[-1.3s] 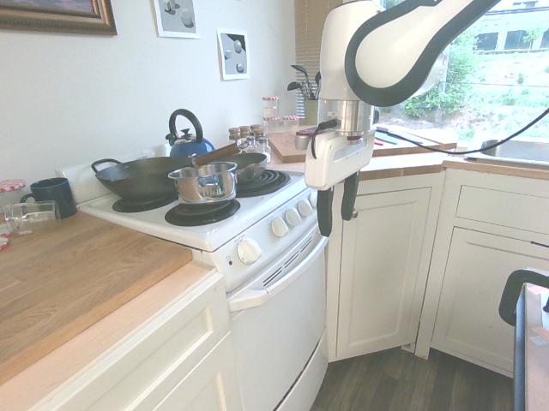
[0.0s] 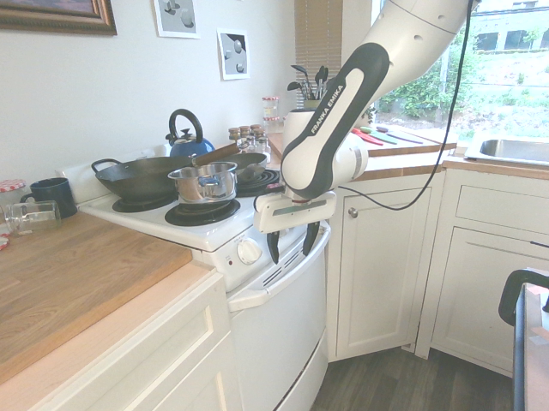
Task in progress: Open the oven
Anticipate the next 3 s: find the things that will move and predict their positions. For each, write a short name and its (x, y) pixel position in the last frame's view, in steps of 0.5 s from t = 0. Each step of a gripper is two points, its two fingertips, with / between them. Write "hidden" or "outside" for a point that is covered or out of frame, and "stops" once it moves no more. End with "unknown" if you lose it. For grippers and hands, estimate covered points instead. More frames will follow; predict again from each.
white oven door: (281, 324) (281, 324) (281, 324) (281, 324) (282, 324) (290, 331) (301, 342)
robot gripper: (276, 264)/(305, 255) (285, 267)/(319, 263) (291, 277)/(326, 274) (287, 276)/(321, 276) (286, 284)/(321, 287) (308, 296)/(344, 298) (347, 305)/(382, 306)

